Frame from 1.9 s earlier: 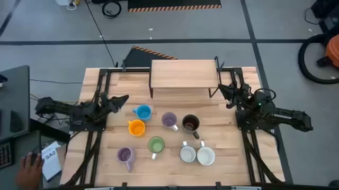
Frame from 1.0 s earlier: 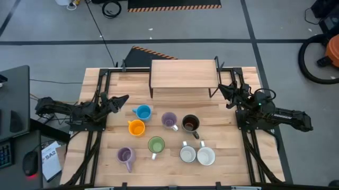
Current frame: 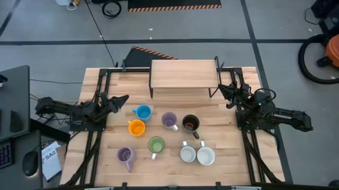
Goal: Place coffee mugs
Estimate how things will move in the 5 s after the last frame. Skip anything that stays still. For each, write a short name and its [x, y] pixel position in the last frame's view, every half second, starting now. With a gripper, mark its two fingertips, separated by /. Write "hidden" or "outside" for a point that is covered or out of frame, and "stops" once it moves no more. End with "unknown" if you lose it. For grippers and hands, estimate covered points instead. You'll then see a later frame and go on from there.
robot's left gripper: [129, 96]/[129, 96] [127, 93]/[127, 93] [124, 90]/[122, 90] [124, 93]/[123, 93] [133, 98]/[133, 99] [145, 111]/[146, 113] [149, 114]/[152, 116] [149, 115]/[153, 117] [147, 111]/[151, 114] [148, 113]/[152, 116] [149, 114]/[153, 116]
robot's right gripper: [218, 85]/[218, 84] [218, 85]/[218, 84] [225, 78]/[225, 78] [228, 75]/[228, 75] [219, 75]/[219, 75] [209, 78]/[209, 77] [203, 81]/[204, 80] [198, 87]/[198, 85] stops

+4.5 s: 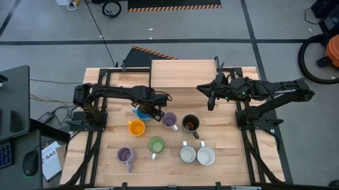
blue mug: [143, 113] [143, 113] [143, 113] [143, 113] [143, 112] [143, 112] hidden hidden hidden [164, 71] [163, 73]
robot's left gripper: [148, 113]/[152, 116] [149, 114]/[153, 116] [150, 112]/[153, 114] [150, 113]/[153, 115] [150, 115]/[153, 117] [150, 115]/[152, 117] [144, 114]/[144, 114] [132, 98]/[132, 99] [144, 73]/[144, 73] [155, 74]/[155, 75] [161, 78]/[161, 79]

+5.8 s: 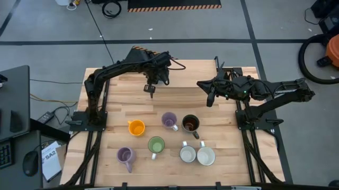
blue mug: [158, 75] [159, 75] [159, 71] [159, 65] [159, 62] stops
robot's left gripper: [157, 80]/[157, 81] [158, 78]/[158, 82] [159, 71]/[159, 75] [161, 65]/[162, 69] [158, 62]/[158, 66] [159, 62]/[159, 66] [160, 59]/[161, 65] [162, 72]/[163, 77] [162, 102]/[162, 107] [169, 114]/[171, 118] [171, 114]/[174, 117]
robot's right gripper: [197, 83]/[197, 82] [196, 84]/[197, 83] [196, 84]/[197, 83] [196, 84]/[196, 83] [196, 82]/[197, 81] [197, 81]/[197, 80] [196, 84]/[196, 83] [195, 85]/[195, 84] [196, 84]/[197, 83] [205, 80]/[205, 79] [205, 81]/[205, 80]

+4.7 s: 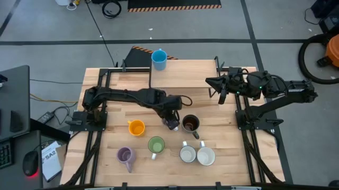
purple mug with white handle: [169, 120] [169, 120] [169, 120] [169, 121] [167, 121] [164, 111] [161, 95] [159, 86] [158, 82] [157, 78] [158, 77]
robot's left gripper: [171, 116]/[174, 120] [172, 115]/[176, 119] [173, 119]/[177, 122] [173, 121]/[177, 125] [167, 125]/[169, 127] [166, 121]/[166, 122] [167, 102]/[167, 102] [161, 86]/[161, 86] [160, 80]/[160, 81] [161, 82]/[161, 83] [160, 79]/[161, 82]

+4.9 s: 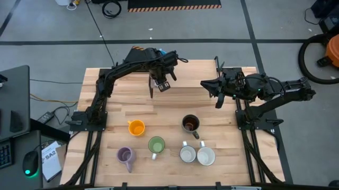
robot's left gripper: [160, 80]/[161, 82] [159, 76]/[161, 79] [162, 64]/[164, 68] [166, 85]/[166, 88] [163, 109]/[162, 113] [171, 115]/[170, 119] [163, 119]/[162, 123] [152, 115]/[152, 119] [146, 108]/[146, 112] [142, 100]/[142, 104] [138, 92]/[139, 96]
robot's right gripper: [200, 83]/[201, 82] [200, 83]/[201, 81] [200, 83]/[201, 81] [200, 83]/[201, 82] [200, 86]/[200, 85] [194, 93]/[194, 92] [188, 93]/[189, 92] [178, 105]/[179, 104] [179, 113]/[180, 113] [177, 120]/[182, 119] [179, 122]/[185, 120]

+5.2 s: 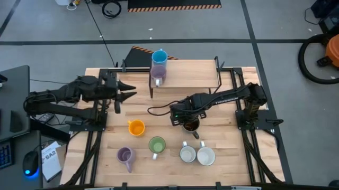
black mug: [191, 125] [192, 125] [193, 123] [193, 121] hidden hidden hidden hidden [194, 119] [194, 119] hidden
robot's right gripper: [182, 123]/[188, 121] [181, 123]/[187, 122] [183, 122]/[186, 121] [188, 127]/[189, 125] [195, 130]/[195, 128] [197, 132]/[196, 127] [190, 132]/[194, 125] [186, 127]/[193, 123] [187, 129]/[192, 125] [191, 128]/[192, 126] [191, 128]/[191, 126]

